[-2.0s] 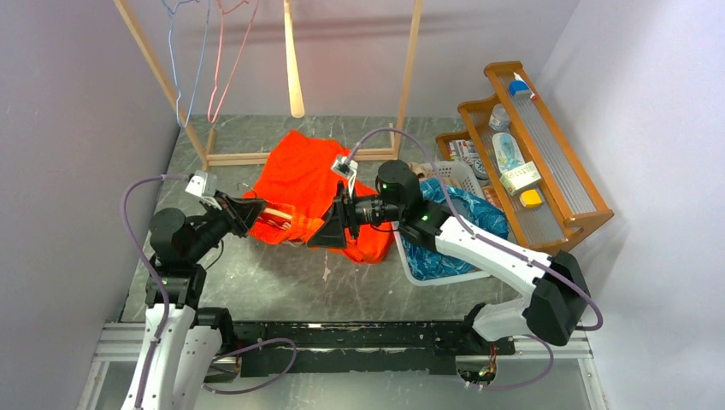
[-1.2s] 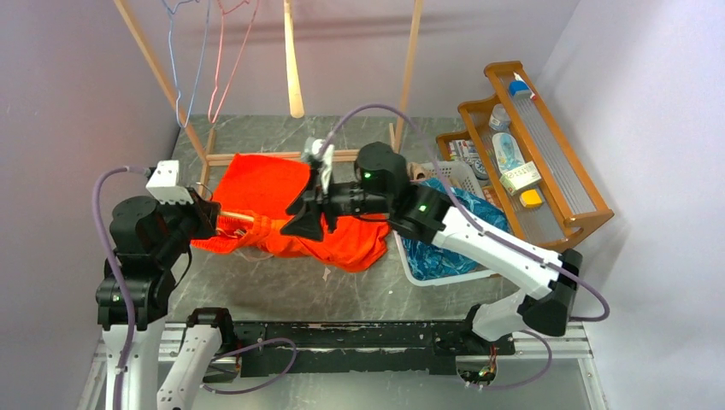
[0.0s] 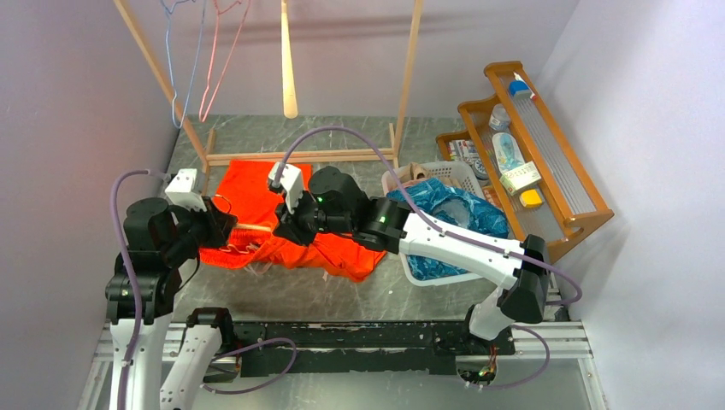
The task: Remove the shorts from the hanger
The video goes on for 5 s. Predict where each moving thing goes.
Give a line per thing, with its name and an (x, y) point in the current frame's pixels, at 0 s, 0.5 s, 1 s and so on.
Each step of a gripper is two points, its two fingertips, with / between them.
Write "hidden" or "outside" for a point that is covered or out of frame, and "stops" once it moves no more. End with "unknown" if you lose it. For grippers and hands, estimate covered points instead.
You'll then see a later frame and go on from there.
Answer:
orange shorts: (288, 223) (287, 225) (285, 227) (286, 227) (289, 227) (290, 228) (291, 232) (291, 235) stops
orange hanger with wavy bar: (254, 232) (255, 233) (256, 232) (256, 232) (257, 231) (257, 233) (258, 237) (258, 241) (258, 243) (251, 252) (245, 259)
robot's left gripper: (235, 216)/(236, 216) (235, 218)/(236, 218) (236, 218)/(237, 218) (235, 219)/(237, 219) (237, 218)/(238, 218) (225, 215)/(226, 215) (220, 222)/(221, 221) (216, 226)/(217, 226) (212, 228)/(213, 227) (211, 228)/(212, 228) (208, 222)/(209, 221)
robot's right gripper: (273, 233)/(275, 229) (273, 236)/(277, 228) (275, 232)/(284, 218) (279, 233)/(284, 225) (289, 227)/(293, 222) (312, 227)/(315, 224) (324, 238)/(327, 235) (326, 242)/(328, 239) (328, 251)/(329, 249) (334, 256)/(335, 253) (336, 260)/(337, 258)

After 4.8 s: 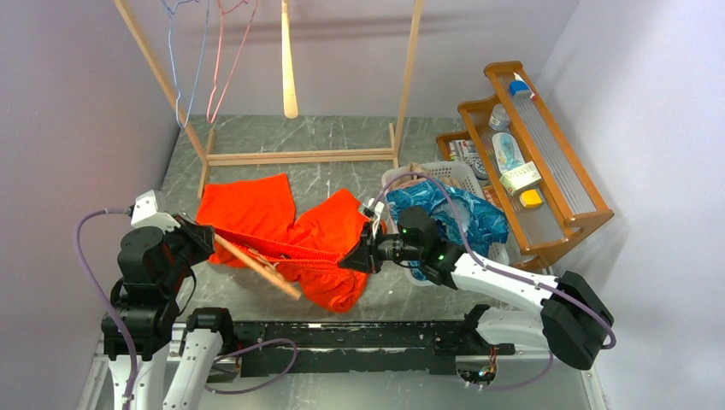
orange hanger with wavy bar: (246, 258) (244, 259) (248, 246) (253, 239) (253, 238) (266, 239) (288, 241) (309, 242) (305, 245) stops
robot's left gripper: (208, 226)/(209, 225) (211, 215)/(212, 215) (221, 212)/(222, 211) (224, 213)/(225, 213) (225, 213)/(226, 213) (228, 214)/(232, 212) (221, 215)/(239, 208) (221, 218)/(239, 209) (265, 210)/(278, 206) (298, 204)/(311, 203) (309, 210)/(311, 210)
robot's right gripper: (340, 263)/(341, 261) (329, 245)/(332, 242) (318, 244)/(329, 225) (278, 281)/(289, 252) (280, 264)/(289, 249) (290, 259)/(300, 244) (305, 250)/(317, 238) (337, 239)/(349, 229) (336, 264)/(346, 253) stops

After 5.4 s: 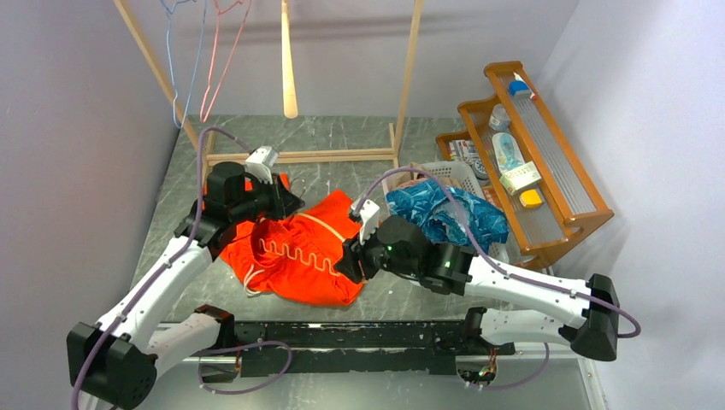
orange hanger with wavy bar: (304, 242) (304, 240) (311, 235) (326, 226) (351, 208) (375, 156) (366, 93) (343, 45) (337, 30) (336, 32) (334, 40)
robot's left gripper: (304, 203)/(305, 203) (296, 199)/(297, 199) (292, 198)/(293, 198) (278, 194)/(299, 202) (258, 198)/(288, 203) (218, 208)/(252, 200) (216, 219)/(252, 212) (213, 219)/(249, 211) stops
robot's right gripper: (334, 265)/(346, 253) (329, 266)/(345, 249) (339, 266)/(340, 265) (358, 253)/(360, 252) (374, 245)/(375, 244) (401, 209)/(404, 208) (384, 152)/(386, 151) (359, 106)/(361, 105) (346, 87)/(348, 86) (345, 80)/(347, 80) (340, 87)/(344, 86)

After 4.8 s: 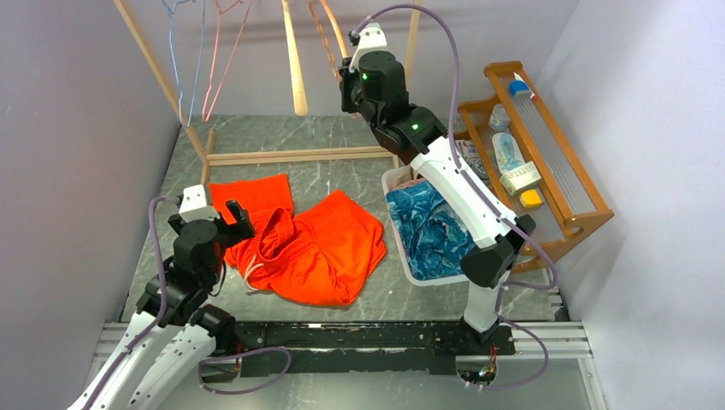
orange shorts: (297, 241) (297, 241) (297, 241) (297, 241) (296, 241) (298, 241) (309, 241) (321, 241) (329, 248) (335, 262) (338, 268)
robot's left gripper: (209, 219)/(246, 210) (210, 219)/(246, 210) (210, 219)/(246, 210) (204, 224)/(239, 210) (192, 231)/(226, 212) stops
robot's right gripper: (342, 84)/(344, 84) (334, 103)/(360, 97) (356, 159)/(384, 150) (316, 246)/(336, 225) (289, 271)/(293, 237) (268, 268)/(265, 236) (295, 259)/(296, 252) (318, 243)/(319, 241) (332, 224)/(333, 222) (327, 255)/(343, 246) (311, 282)/(339, 265)

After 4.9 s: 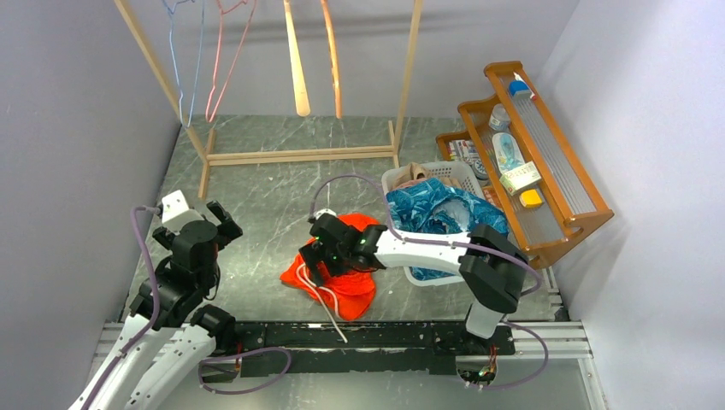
orange shorts: (338, 268) (338, 266) (352, 256) (374, 196) (440, 147) (460, 173) (452, 220) (448, 221) (440, 218) (435, 215) (435, 213)
robot's right gripper: (313, 280)/(341, 263) (313, 276)/(331, 266) (341, 252)/(347, 249) (373, 181)/(381, 179) (444, 127)/(454, 127) (456, 163)/(466, 164) (461, 213)/(469, 216) (453, 208)/(465, 214) (443, 199)/(453, 201) (425, 203)/(442, 207) (434, 183)/(461, 189)

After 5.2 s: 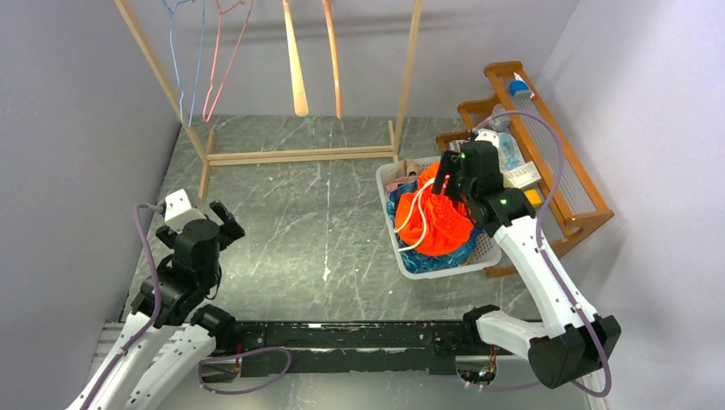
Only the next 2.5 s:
robot's left gripper: (197, 230)/(231, 214) (197, 230)/(231, 214) (196, 230)/(230, 214) (200, 229)/(234, 213) (178, 235)/(203, 210) (123, 193)/(155, 164)
robot's right gripper: (437, 180)/(464, 186) (428, 200)/(434, 201) (419, 193)/(438, 196) (426, 161)/(454, 164) (433, 144)/(467, 147) (437, 127)/(475, 134)

